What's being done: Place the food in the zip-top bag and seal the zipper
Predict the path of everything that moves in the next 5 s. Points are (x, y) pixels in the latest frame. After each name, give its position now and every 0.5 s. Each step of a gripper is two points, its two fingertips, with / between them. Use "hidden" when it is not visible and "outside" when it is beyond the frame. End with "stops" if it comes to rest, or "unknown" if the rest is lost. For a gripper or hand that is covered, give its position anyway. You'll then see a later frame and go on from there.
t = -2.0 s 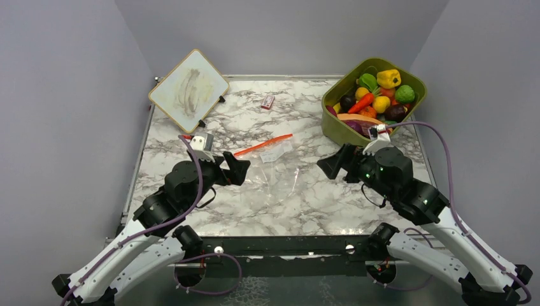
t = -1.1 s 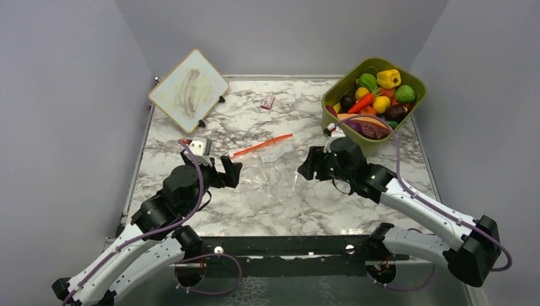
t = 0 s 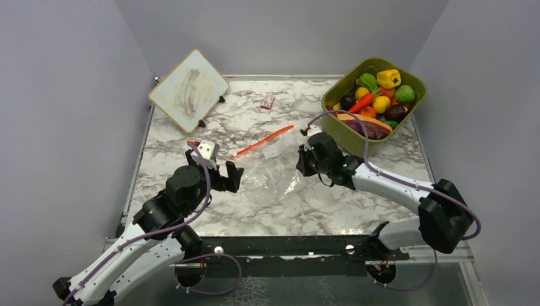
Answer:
clear zip-top bag with orange zipper: (272, 167) (288, 162) (286, 182) (281, 212) (280, 218) (281, 212) (284, 211) (285, 209) (285, 206) (286, 200) (282, 178)
robot's left gripper: (217, 160)/(243, 168) (224, 161)/(246, 170) (232, 154)/(247, 159) (237, 163)/(250, 178) (232, 185)/(238, 216) (239, 189)/(244, 214) (246, 187)/(252, 213) (244, 188)/(249, 215) (243, 189)/(247, 213) (253, 197)/(254, 202) (256, 178)/(256, 178)
robot's right gripper: (297, 165)/(298, 165) (309, 159)/(310, 158) (315, 188)/(315, 186) (317, 206)/(317, 204) (316, 203)/(316, 201) (316, 199)/(316, 198) (315, 196)/(315, 194) (315, 192)/(315, 191) (315, 192)/(315, 190) (313, 186)/(313, 183) (311, 162)/(319, 154)

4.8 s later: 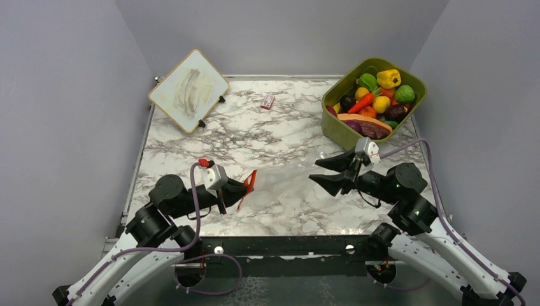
clear zip-top bag with orange zipper: (284, 183) (280, 169) (259, 162) (260, 163) (260, 162) (259, 155) (255, 155) (247, 158) (241, 156) (241, 153) (250, 156)
robot's left gripper: (254, 187)/(254, 188) (258, 168)/(258, 168) (250, 164)/(250, 164) (254, 166)/(255, 166) (254, 165)/(255, 165) (243, 160)/(243, 160) (225, 153)/(225, 153) (230, 151)/(231, 151) (233, 151)/(234, 151) (228, 142)/(228, 142) (245, 164)/(245, 164)
robot's right gripper: (310, 173)/(315, 161) (307, 157)/(321, 153) (295, 155)/(304, 154) (262, 180)/(271, 178) (252, 173)/(262, 170) (274, 159)/(275, 158) (287, 155)/(289, 155) (258, 176)/(264, 174) (260, 165)/(272, 156) (285, 128)/(301, 121) (320, 93)/(339, 92)

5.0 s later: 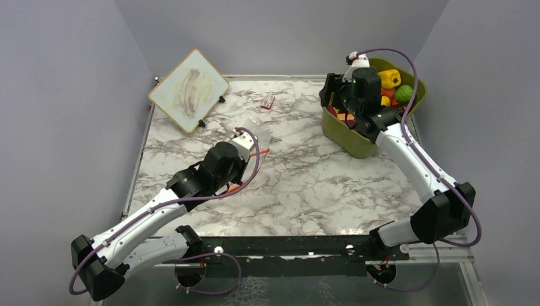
yellow bell pepper: (388, 79) (388, 79) (388, 79) (388, 79) (388, 79) (386, 79) (379, 84) (359, 104) (336, 125) (308, 146) (280, 166)
robot's left gripper: (245, 164)/(245, 164) (248, 164)/(249, 164) (249, 164)/(249, 164) (248, 162)/(248, 162) (246, 161)/(246, 161) (242, 159)/(242, 159) (244, 160)/(244, 160) (248, 159)/(249, 159) (255, 157)/(256, 157) (261, 155)/(261, 155) (265, 152)/(265, 152)
robot's right gripper: (321, 92)/(340, 92) (360, 81)/(377, 84) (377, 75)/(398, 79) (382, 77)/(405, 82) (379, 75)/(400, 79) (379, 78)/(397, 83) (375, 80)/(393, 85) (354, 104)/(371, 105) (343, 126)/(356, 124) (318, 145)/(327, 142) (280, 167)/(289, 161)

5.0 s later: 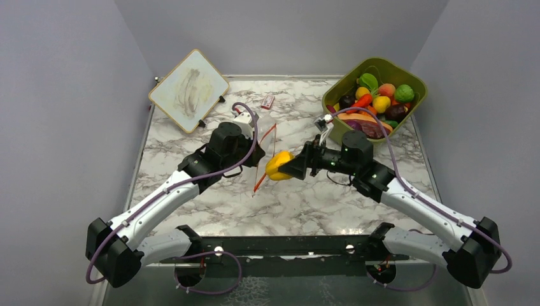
clear zip-top bag with orange zipper: (257, 152) (262, 153) (264, 154) (266, 152) (266, 152) (265, 155) (269, 144) (268, 138) (267, 141) (271, 135) (267, 136)
yellow bell pepper: (280, 166) (273, 164) (276, 163) (279, 159) (277, 159) (274, 167) (277, 168) (281, 161) (272, 165) (274, 160) (270, 161)
robot's left gripper: (264, 152)/(265, 152) (266, 152)/(266, 153) (267, 154)/(268, 154) (269, 154)/(269, 154) (271, 154)/(271, 154) (272, 153)/(272, 153) (274, 151)/(274, 151) stops
robot's right gripper: (281, 167)/(290, 160) (273, 164)/(285, 159) (275, 162)/(289, 158) (270, 167)/(283, 162) (275, 158)/(289, 154) (267, 170)/(277, 164) (277, 167)/(285, 162) (283, 158)/(295, 158) (271, 166)/(279, 164) (268, 158)/(279, 159) (265, 160)/(275, 160)

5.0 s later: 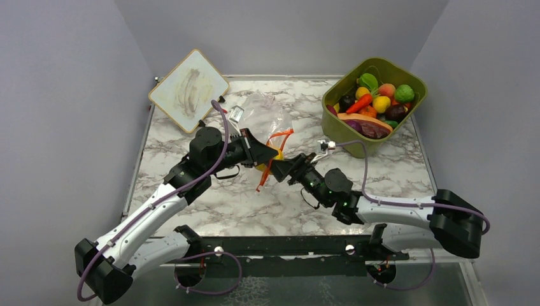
clear zip-top bag with orange zipper: (267, 136) (261, 139) (265, 159) (270, 150) (273, 144) (269, 149) (266, 155) (265, 156) (263, 158) (260, 158) (258, 158)
yellow bell pepper: (270, 161) (268, 159) (286, 159) (281, 160) (276, 162) (274, 166) (273, 171) (272, 172) (270, 175) (266, 177) (263, 177)
robot's left gripper: (278, 151)/(278, 151) (275, 146)/(275, 146) (278, 143)/(278, 143) (279, 143)/(279, 143) (276, 145)/(276, 145) (272, 148)/(272, 148) (270, 147)/(270, 147) (269, 149)/(269, 149) stops
robot's right gripper: (265, 160)/(276, 159) (264, 159)/(278, 158) (281, 162)/(298, 156) (272, 165)/(291, 159) (268, 162)/(290, 154) (268, 157)/(291, 145) (290, 156)/(299, 151) (285, 161)/(290, 157) (277, 158)/(282, 154) (275, 160)/(279, 157) (270, 168)/(273, 165)

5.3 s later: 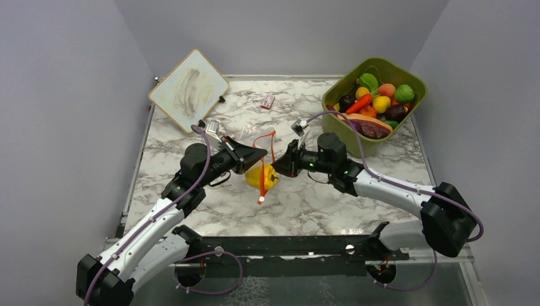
clear zip-top bag with orange zipper: (257, 158) (270, 151) (275, 148) (256, 159) (256, 167) (255, 164) (253, 157) (252, 144) (245, 153) (248, 159) (251, 161)
yellow bell pepper: (262, 177) (278, 163) (284, 155) (246, 169) (246, 181) (246, 172) (246, 164) (248, 155) (236, 160) (233, 165) (230, 170)
robot's left gripper: (266, 150)/(266, 150) (257, 147)/(257, 147) (250, 140)/(250, 140) (245, 132)/(245, 132) (242, 149)/(247, 150) (248, 150)/(248, 150) (247, 139)/(247, 139) (238, 133)/(238, 133) (238, 139)/(239, 139) (255, 147)/(255, 147) (255, 152)/(255, 152)
robot's right gripper: (268, 167)/(269, 166) (280, 170)/(281, 169) (300, 141)/(301, 141) (284, 167)/(285, 166) (277, 176)/(278, 175) (276, 172)/(278, 171) (280, 164)/(292, 158) (298, 138)/(322, 133) (315, 107)/(344, 103) (351, 96)/(378, 98) (365, 97)/(378, 103)

